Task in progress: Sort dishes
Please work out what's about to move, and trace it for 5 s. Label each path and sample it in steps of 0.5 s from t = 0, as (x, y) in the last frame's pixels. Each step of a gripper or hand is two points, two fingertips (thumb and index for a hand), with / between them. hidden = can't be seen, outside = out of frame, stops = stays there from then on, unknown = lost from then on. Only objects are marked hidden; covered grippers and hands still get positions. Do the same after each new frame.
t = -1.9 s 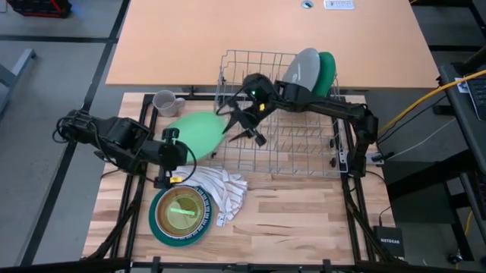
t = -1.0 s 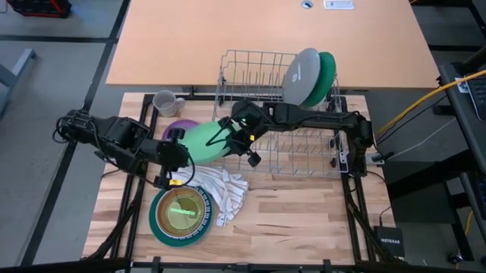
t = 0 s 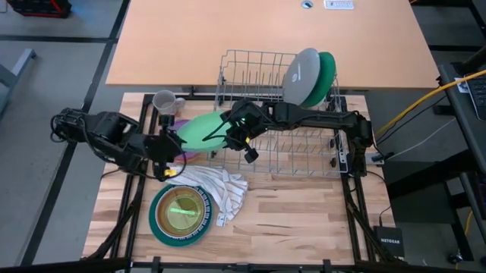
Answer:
light green plate: (205, 131) (215, 92) (267, 58) (289, 55) (281, 60) (277, 65) (277, 67) (278, 69) stops
hand on the right: outside outside outside (309, 262)/(319, 258) (293, 265)/(303, 260) (283, 258)/(296, 255) (280, 255)/(294, 253) (277, 253)/(292, 251) (280, 253)/(293, 251) stops
robot's left gripper: (187, 143)/(186, 151) (172, 127)/(173, 135) (172, 126)/(175, 133) (174, 132)/(176, 139) (177, 134)/(179, 140) stops
robot's right gripper: (223, 145)/(222, 144) (224, 106)/(224, 104) (267, 49)/(268, 48) (287, 40)/(289, 40) (279, 46)/(281, 47) (271, 50)/(273, 50) (274, 52)/(276, 52) (272, 56)/(276, 57) (272, 58)/(277, 58) stops

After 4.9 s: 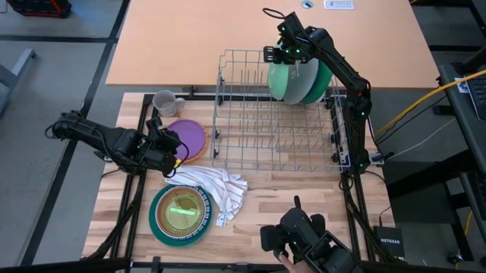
hand on the left: outside outside outside outside (277, 263)/(267, 257) (277, 263)/(267, 256) (277, 265)/(267, 258) (281, 268)/(270, 261) (289, 263)/(278, 254) (295, 261)/(285, 252) (310, 257)/(301, 246)
hand on the right: (281, 256)/(295, 253) (282, 257)/(296, 255) (283, 259)/(296, 256) outside outside outside outside outside outside (314, 263)/(329, 257) (330, 259)/(345, 253)
robot's left gripper: (178, 134)/(180, 140) (200, 137)/(203, 143) (223, 153)/(224, 160) stops
robot's right gripper: (273, 61)/(278, 62) (272, 59)/(277, 60) (272, 59)/(277, 60) (272, 59)/(277, 59) (272, 59)/(277, 59) (272, 59)/(277, 59) (265, 59)/(281, 57) (268, 66)/(283, 62) (276, 64)/(293, 60) (278, 63)/(294, 61) (294, 55)/(311, 54)

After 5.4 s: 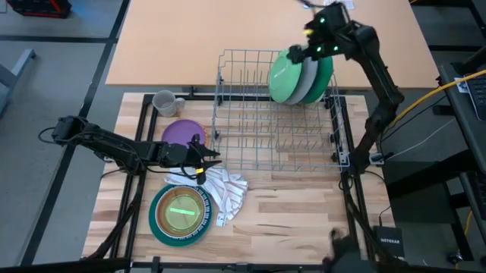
robot's left gripper: (221, 156)/(222, 162) (216, 183)/(214, 189) (213, 185)/(210, 191) (213, 184)/(211, 190) (201, 191)/(199, 196) (180, 161)/(181, 167) (182, 157)/(183, 163) (183, 155)/(185, 160) (185, 157)/(186, 161) (187, 159)/(187, 159) (188, 160)/(188, 160)
robot's right gripper: (285, 58)/(302, 53) (254, 107)/(259, 86) (247, 135)/(248, 111) (227, 148)/(226, 124) (216, 153)/(210, 130) (212, 158)/(205, 137) (226, 161)/(219, 141) (241, 160)/(234, 141) (241, 160)/(234, 141) (241, 160)/(234, 141) (237, 161)/(231, 141)

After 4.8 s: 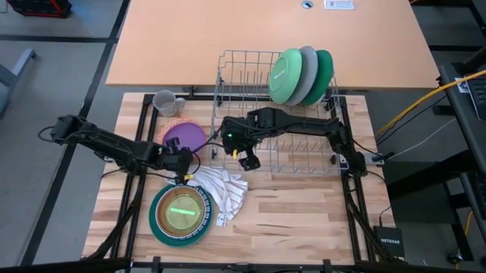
purple plate: (185, 141) (178, 142) (176, 144) (181, 147) (186, 150) (190, 151) (192, 151) (192, 149) (216, 136) (239, 123) (263, 111)
robot's left gripper: (190, 160)/(190, 160) (184, 162)/(184, 162) (176, 165)/(176, 165) (174, 169)/(174, 169) (181, 172)/(181, 172) (183, 172)/(183, 172) (183, 170)/(183, 170) (186, 157)/(186, 165) (182, 129)/(183, 138) (178, 119)/(181, 128) (175, 119)/(179, 127)
robot's right gripper: (239, 161)/(233, 141) (231, 160)/(225, 139) (223, 158)/(215, 138) (213, 157)/(201, 138) (210, 161)/(200, 145) (212, 155)/(207, 147) (215, 156)/(213, 153) (214, 155)/(214, 154) (231, 145)/(231, 144) (254, 115)/(255, 115) (256, 113)/(257, 113)

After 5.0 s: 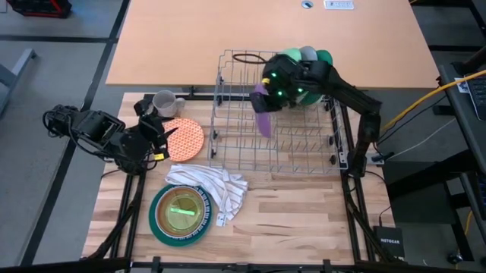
purple plate: (263, 111) (263, 114) (263, 118) (264, 120) (266, 123) (270, 123) (273, 124) (273, 124) (274, 125) (274, 128) (274, 130)
robot's left gripper: (175, 119)/(179, 127) (174, 119)/(178, 127) (172, 119)/(176, 127) (172, 119)/(176, 127) (172, 119)/(176, 127) (172, 119)/(176, 127) (172, 119)/(176, 127) (172, 119)/(176, 127) (172, 119)/(175, 126) (170, 118)/(174, 126) (176, 135)/(179, 142)
robot's right gripper: (256, 113)/(257, 113) (249, 118)/(250, 118) (258, 114)/(259, 114) (257, 123)/(257, 123) (259, 121)/(260, 121) (268, 120)/(272, 120) (274, 124)/(278, 124) (274, 120)/(279, 119) (277, 118)/(287, 115) (279, 116)/(289, 110) (287, 108)/(294, 98)

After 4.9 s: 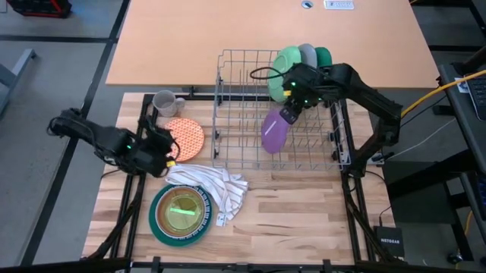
robot's left gripper: (173, 131)/(176, 138) (184, 167)/(185, 174) (187, 184)/(187, 191) (180, 156)/(183, 162) (174, 155)/(177, 161) (174, 159)/(176, 164) (176, 154)/(178, 160) (176, 156)/(177, 159) (177, 158)/(177, 158) (178, 159)/(178, 159) (177, 164)/(177, 164)
robot's right gripper: (286, 108)/(294, 99) (285, 113)/(289, 102) (277, 121)/(280, 111) (272, 120)/(276, 109) (273, 120)/(276, 109) (273, 120)/(276, 109) (273, 120)/(275, 109) (273, 120)/(276, 109) (272, 120)/(275, 109) (250, 112)/(250, 100) (228, 131)/(225, 119)

